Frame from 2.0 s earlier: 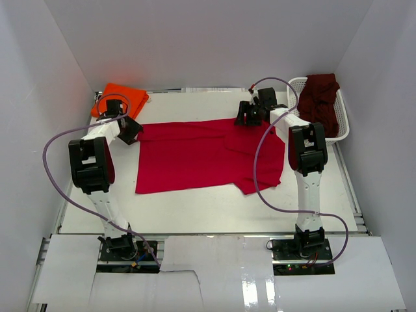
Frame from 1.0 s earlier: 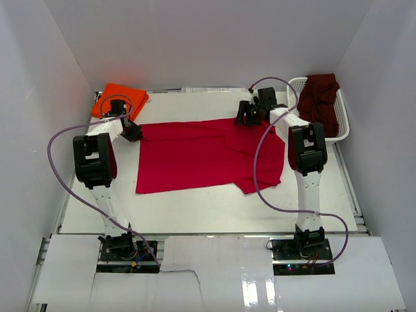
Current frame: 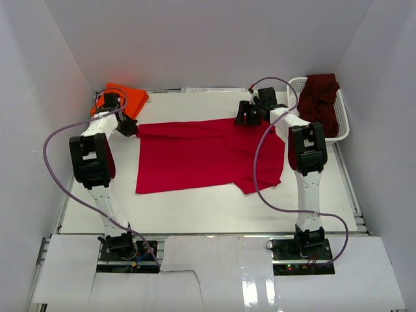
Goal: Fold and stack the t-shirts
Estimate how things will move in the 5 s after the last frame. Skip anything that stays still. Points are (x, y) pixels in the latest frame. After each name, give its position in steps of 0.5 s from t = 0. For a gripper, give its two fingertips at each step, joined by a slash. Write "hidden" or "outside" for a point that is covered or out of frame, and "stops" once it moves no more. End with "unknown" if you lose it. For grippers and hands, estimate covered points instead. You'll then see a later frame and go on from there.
robot's left gripper: (138, 132)/(138, 132) (140, 144)/(140, 144) (136, 144)/(136, 144) (133, 145)/(139, 137) (135, 145)/(140, 137) (139, 140)/(139, 140) (139, 141)/(139, 141) (135, 142)/(135, 142) (132, 145)/(136, 139) (124, 146)/(130, 137) (149, 128)/(158, 122)

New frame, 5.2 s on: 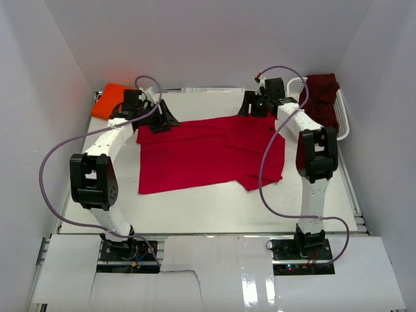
robot's left gripper: (171, 129)/(179, 124) (217, 140)/(226, 139) (243, 149)/(251, 150) (250, 161)/(258, 163) (249, 160)/(258, 161) (249, 160)/(257, 161) (246, 161)/(255, 162) (246, 160)/(254, 161) (245, 161)/(254, 162) (227, 162)/(235, 161) (167, 121)/(178, 115)
robot's right gripper: (239, 114)/(250, 114) (261, 133)/(274, 133) (271, 177)/(285, 178) (268, 184)/(280, 187) (265, 185)/(274, 187) (262, 182)/(271, 185) (268, 181)/(268, 181) (268, 187)/(268, 187) (267, 193)/(272, 195) (274, 188)/(284, 192) (276, 190)/(285, 194)

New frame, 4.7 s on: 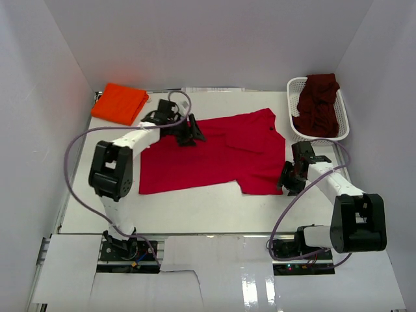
robot's left gripper: (198, 145)/(207, 141) (146, 134)/(156, 126) (134, 159)/(144, 149) (139, 186)/(147, 174) (138, 195)/(145, 182) (139, 195)/(144, 186) (140, 195)/(144, 186) (144, 190)/(144, 190) (145, 189)/(145, 189) (145, 184)/(145, 184) (145, 177)/(145, 177)
robot's right gripper: (278, 190)/(288, 194) (276, 188)/(283, 192) (276, 189)/(276, 189) (280, 190)/(280, 190) (280, 190)/(280, 190) (280, 189)/(280, 189) (279, 188)/(279, 188) (279, 180)/(279, 180) (279, 173)/(279, 173) (278, 164)/(278, 164) (276, 153)/(276, 153)

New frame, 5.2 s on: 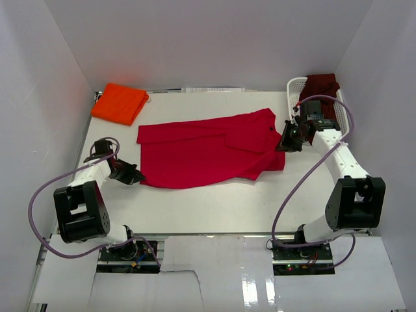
red t-shirt: (212, 149) (213, 145) (213, 143) (213, 141) (212, 140) stops
robot's left gripper: (145, 177)/(145, 177) (141, 169)/(141, 169) (139, 162)/(139, 162) (138, 155)/(138, 155) (138, 151)/(138, 151) (137, 143)/(137, 143) stops
robot's right gripper: (276, 150)/(276, 150) (277, 145)/(277, 145) (276, 130)/(276, 130) (274, 127)/(274, 127) (273, 121)/(273, 121) (272, 121)/(272, 121) (270, 120)/(270, 120) (270, 114)/(270, 114) (269, 115)/(269, 115) (271, 115)/(271, 115) (271, 111)/(271, 111)

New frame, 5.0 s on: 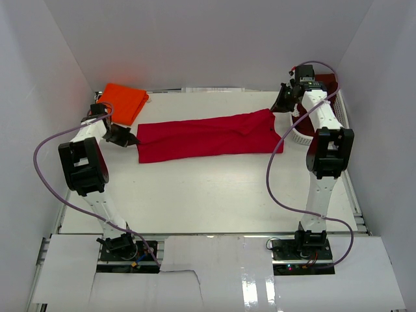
robot's left gripper: (139, 142)/(139, 142) (138, 142)/(138, 142) (139, 145)/(139, 145) (138, 147)/(140, 139) (136, 139)/(138, 131) (147, 124)/(150, 117) (201, 140)/(208, 137) (203, 149)/(211, 147) stops
robot's right gripper: (272, 111)/(272, 111) (269, 112)/(269, 112) (267, 110)/(267, 111) (263, 112)/(267, 113) (263, 112)/(267, 114) (253, 118)/(258, 121) (244, 134)/(249, 137) (237, 129)/(243, 132) (236, 130)/(242, 133) (239, 132)/(245, 135) (239, 138)/(245, 140)

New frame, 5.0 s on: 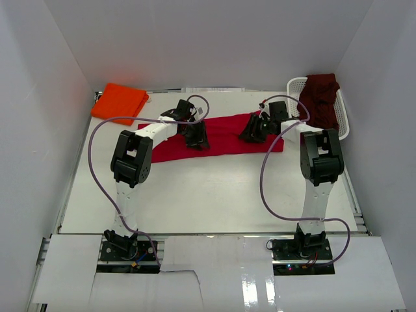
robot's left gripper: (202, 149)/(210, 148) (202, 149)/(210, 148) (202, 149)/(210, 148) (202, 150)/(209, 149) (202, 150)/(209, 149) (206, 139)/(214, 138) (215, 126)/(225, 125) (221, 125)/(228, 127) (229, 122)/(236, 125) stops
robot's right gripper: (239, 138)/(245, 140) (238, 134)/(243, 136) (240, 128)/(240, 128) (234, 116)/(236, 117) (232, 108)/(232, 109) (237, 113)/(242, 115) (248, 127)/(255, 129) (251, 130)/(258, 132) stops

